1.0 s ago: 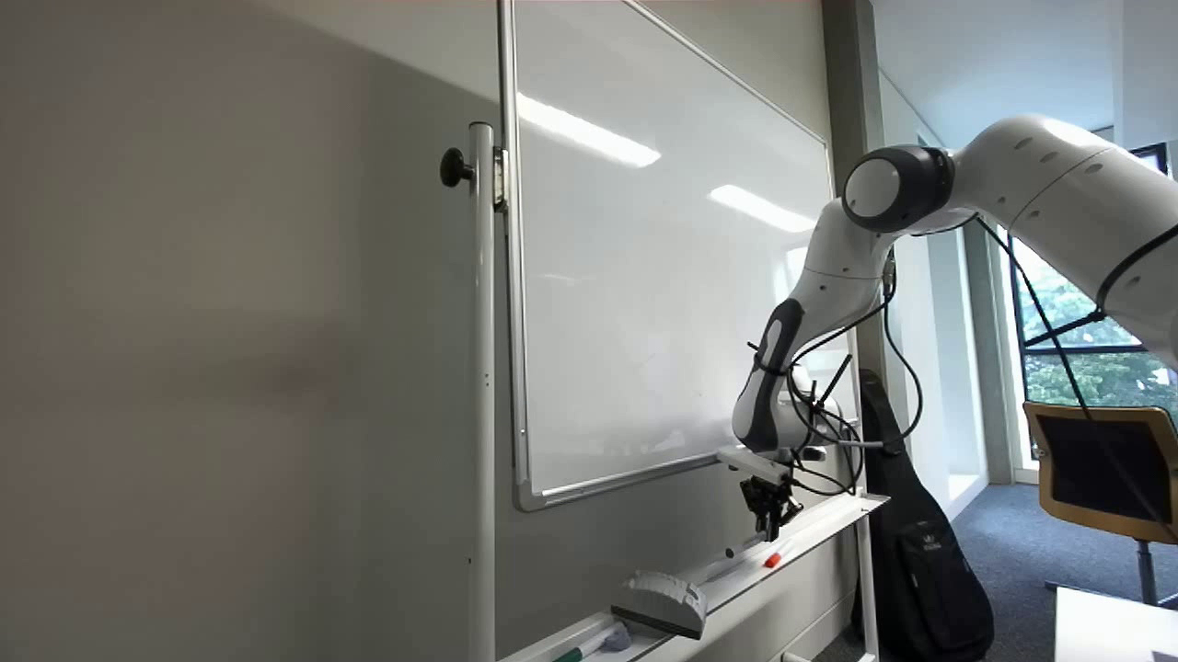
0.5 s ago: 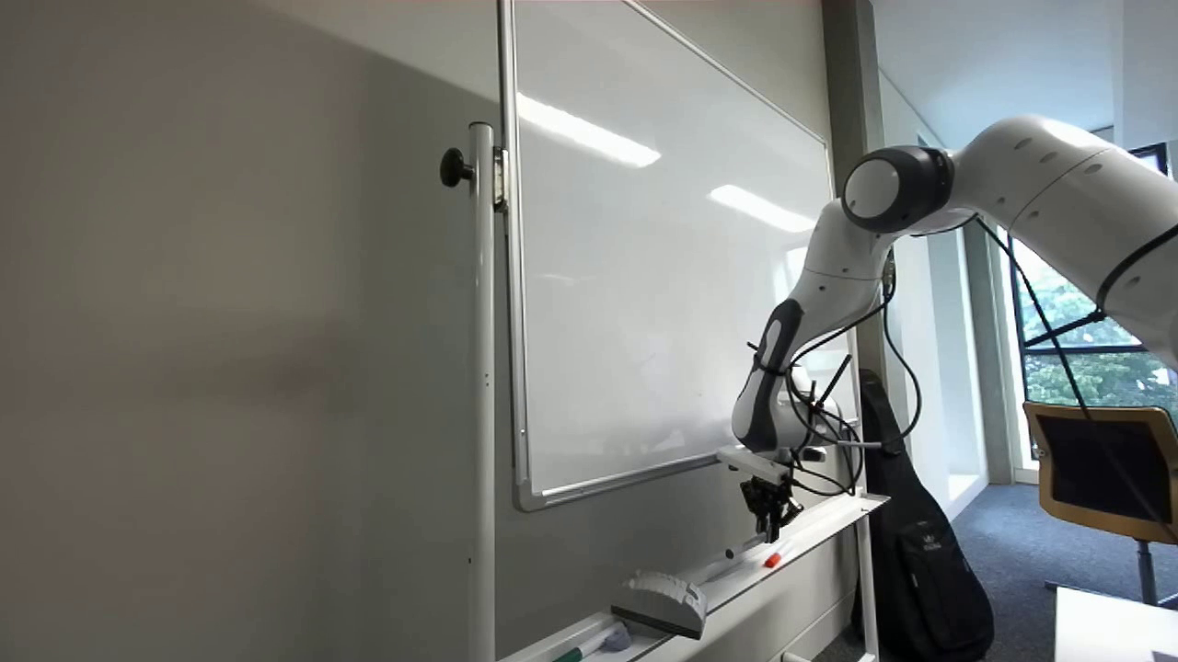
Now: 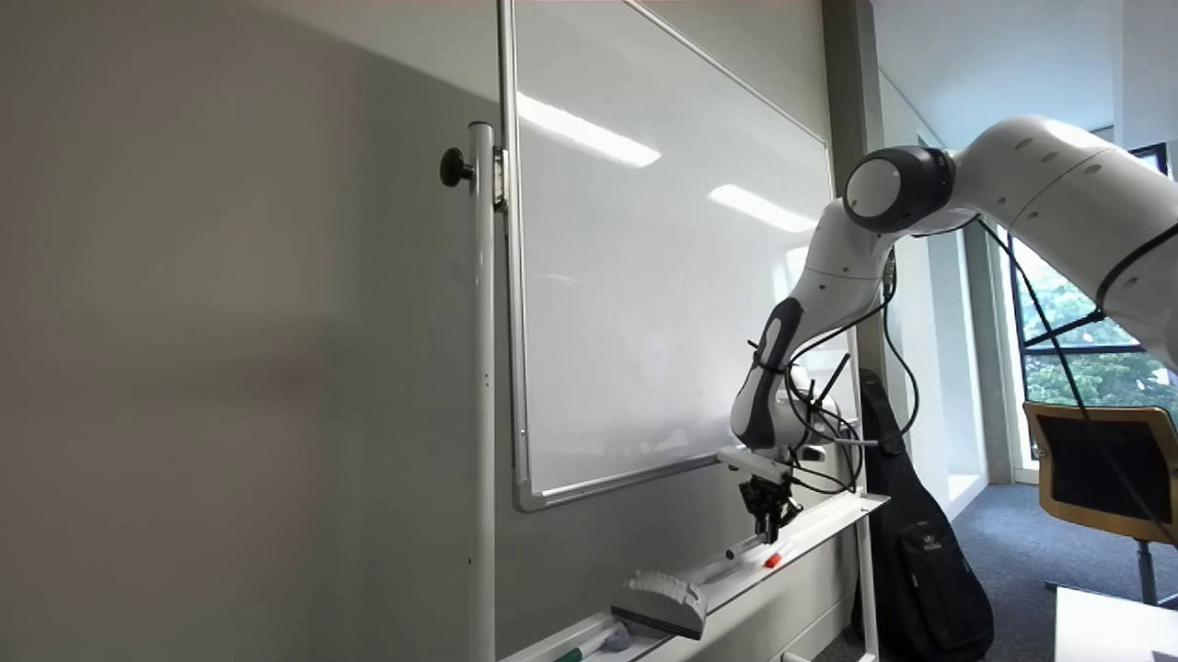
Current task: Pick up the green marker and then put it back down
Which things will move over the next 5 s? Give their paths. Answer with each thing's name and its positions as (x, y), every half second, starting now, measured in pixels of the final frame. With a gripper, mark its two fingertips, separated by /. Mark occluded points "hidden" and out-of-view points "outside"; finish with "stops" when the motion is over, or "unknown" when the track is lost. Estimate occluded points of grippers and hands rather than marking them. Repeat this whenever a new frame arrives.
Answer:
green marker: (749, 544) (751, 545) (752, 546) (756, 551) (761, 559) (760, 564) (752, 566) (744, 568) (742, 568) (742, 568) (750, 575)
gripper: (771, 542)/(763, 538) (771, 548)/(762, 544) (771, 547)/(762, 543) (783, 564)/(774, 560) (782, 565)/(773, 559) (779, 558)/(770, 553) (762, 555)/(753, 550) (757, 561)/(749, 556) (757, 561)/(749, 556) (757, 561)/(749, 556) (765, 565)/(740, 551)

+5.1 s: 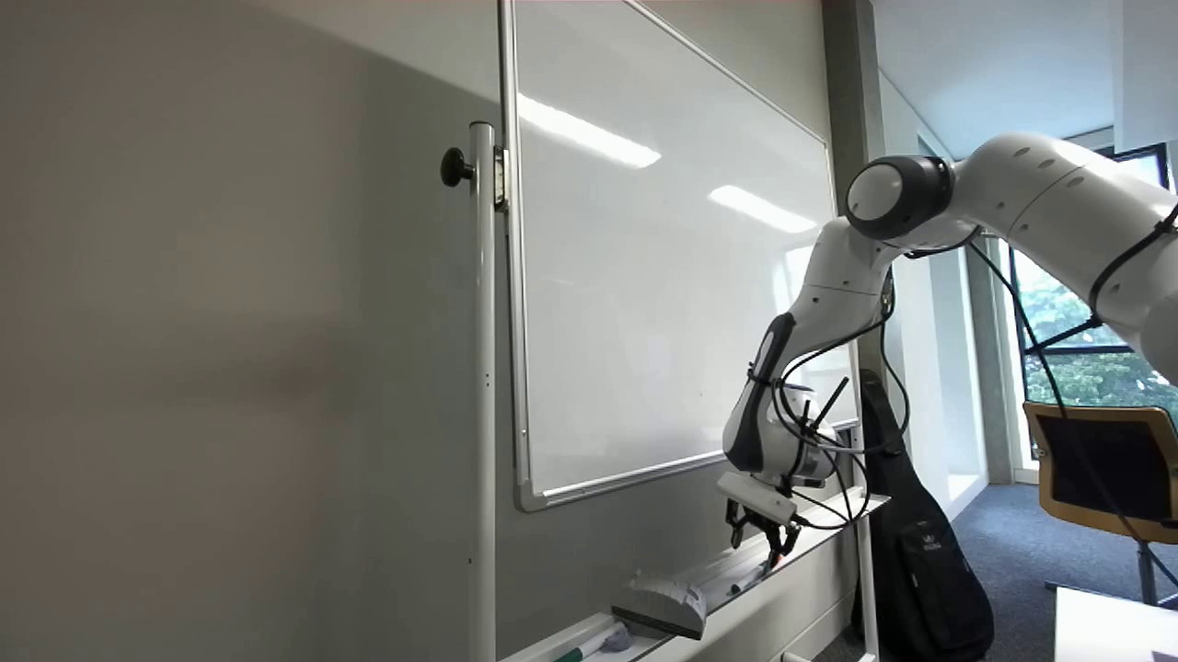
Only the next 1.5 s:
gripper: (768, 566)/(738, 548) (788, 565)/(746, 543) (818, 547)/(770, 534) (838, 512)/(785, 512)

